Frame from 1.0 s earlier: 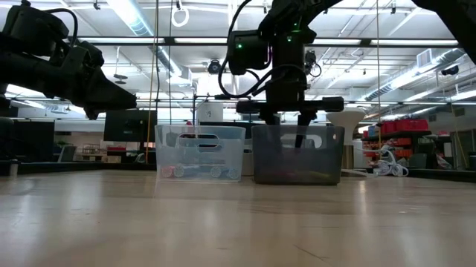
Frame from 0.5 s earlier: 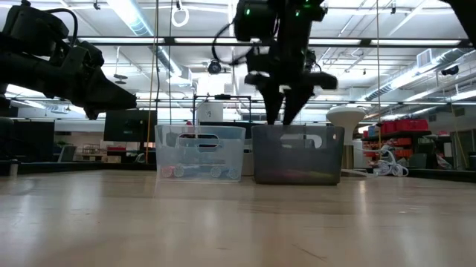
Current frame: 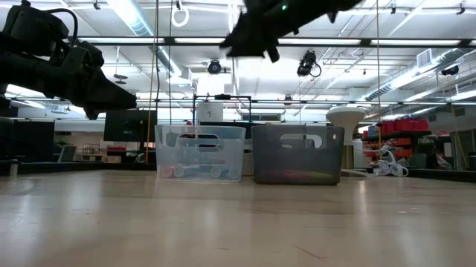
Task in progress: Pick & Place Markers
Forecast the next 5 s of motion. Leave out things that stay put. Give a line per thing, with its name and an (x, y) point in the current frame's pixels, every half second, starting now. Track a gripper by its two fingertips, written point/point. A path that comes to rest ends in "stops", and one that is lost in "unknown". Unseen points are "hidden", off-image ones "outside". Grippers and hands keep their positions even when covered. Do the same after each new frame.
robot's right gripper: (221, 49)/(227, 56) (278, 66)/(283, 72) (326, 97)/(329, 103) (342, 103)/(344, 109) (355, 102)/(356, 107) (360, 73)/(361, 80) stops

